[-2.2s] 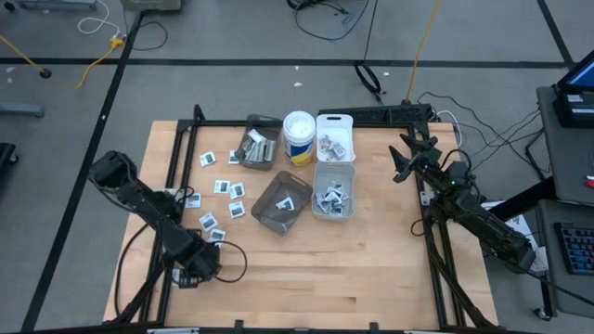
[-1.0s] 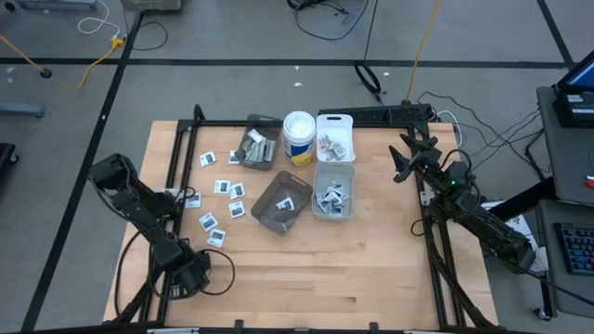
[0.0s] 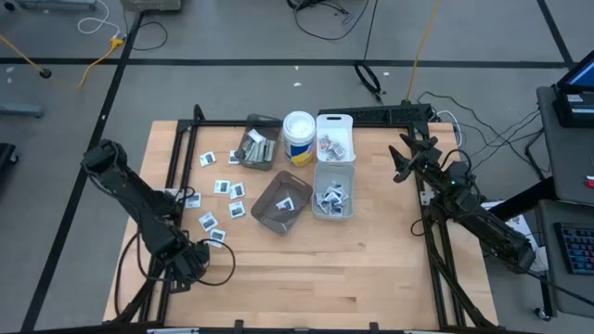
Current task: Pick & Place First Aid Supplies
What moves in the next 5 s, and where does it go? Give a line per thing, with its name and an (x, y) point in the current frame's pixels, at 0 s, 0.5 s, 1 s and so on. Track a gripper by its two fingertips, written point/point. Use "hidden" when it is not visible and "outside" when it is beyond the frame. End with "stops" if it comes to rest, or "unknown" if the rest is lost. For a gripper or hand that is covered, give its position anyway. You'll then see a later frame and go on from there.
small white wipe packet: hidden hidden (214, 241) (242, 221) (268, 204) (278, 206) (281, 212) stops
robot's left gripper: (181, 270)/(181, 270) (175, 263)/(175, 263) (202, 248)/(202, 248) (245, 214)/(245, 214) (263, 192)/(263, 192) (276, 200)/(276, 200) (277, 207)/(277, 207) (278, 204)/(281, 212) (269, 196)/(281, 207) (255, 189)/(269, 196) (234, 213)/(249, 219)

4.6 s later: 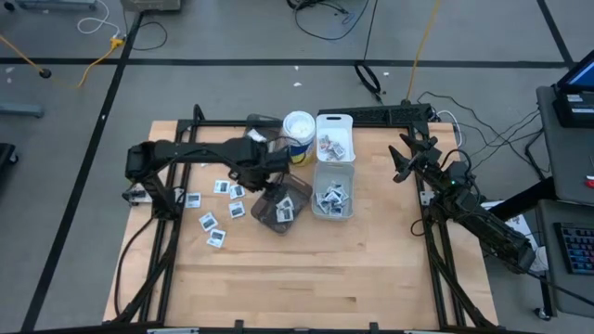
small white wipe packet: (216, 238) (216, 238) (216, 238) (216, 238) (216, 238) hidden hidden hidden (228, 226) (257, 204) (275, 190)
robot's left gripper: (254, 192)/(267, 199) (229, 216)/(244, 222) (207, 228)/(222, 234) (206, 235)/(220, 242) (207, 234)/(219, 242) (214, 238)/(214, 239) (211, 238)/(211, 238) (206, 233)/(207, 233) (226, 223)/(226, 223) (262, 201)/(262, 201) (276, 189)/(276, 190)

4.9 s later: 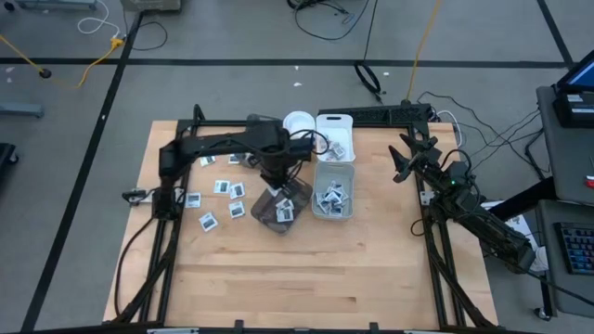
small white wipe packet: (275, 188) (277, 196) (280, 204) (282, 211) stops
robot's left gripper: (275, 188)/(275, 188) (282, 197)/(282, 197) (285, 204)/(285, 205) (280, 199)/(289, 210) (274, 190)/(287, 202) (263, 189)/(277, 198) (231, 200)/(245, 208) (203, 216)/(218, 220) (201, 224)/(217, 226) (202, 226)/(217, 228) (202, 227)/(211, 229)

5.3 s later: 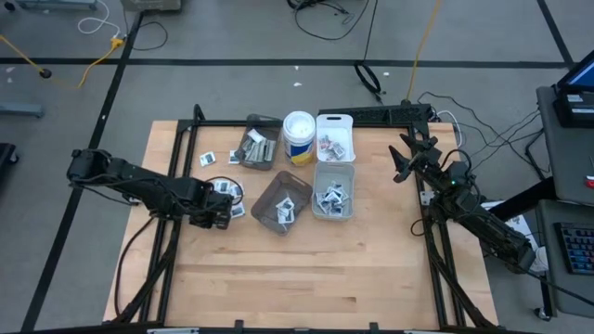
robot's left gripper: (205, 228)/(207, 228) (206, 226)/(206, 226) (215, 223)/(215, 223) (217, 224)/(217, 224) (255, 206)/(255, 206) (274, 195)/(274, 195) (283, 198)/(283, 198) (284, 199)/(286, 202) (281, 197)/(290, 210) (276, 185)/(284, 200) (251, 187)/(256, 203)

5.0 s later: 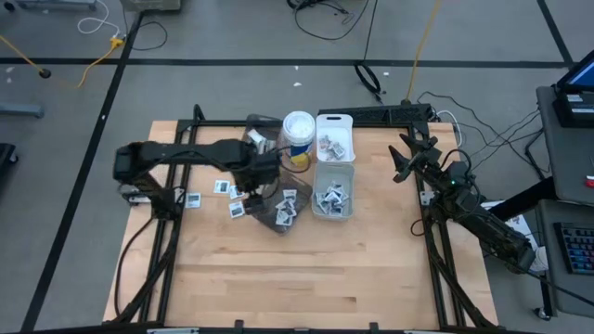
small white wipe packet: (237, 210) (237, 210) hidden hidden hidden hidden hidden (214, 212) hidden hidden hidden
robot's left gripper: (251, 187)/(256, 203) (228, 192)/(231, 209) (236, 204)/(239, 220) (239, 202)/(243, 217) (236, 207)/(238, 212) (231, 207)/(231, 207) (213, 206)/(214, 206) (220, 205)/(220, 205) (253, 199)/(254, 199) (276, 195)/(276, 195) (285, 204)/(285, 204)

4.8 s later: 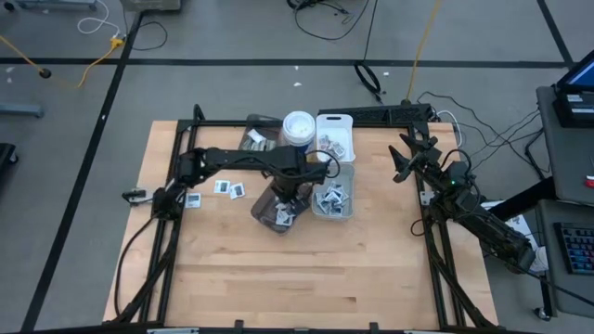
robot's left gripper: (282, 199)/(282, 199) (287, 205)/(287, 205) (284, 201)/(292, 210) (280, 191)/(292, 203) (271, 178)/(284, 189) (244, 173)/(256, 185) (222, 176)/(234, 186) (231, 182)/(241, 194) (234, 187)/(243, 199) (232, 188)/(238, 197) (234, 191)/(234, 192)

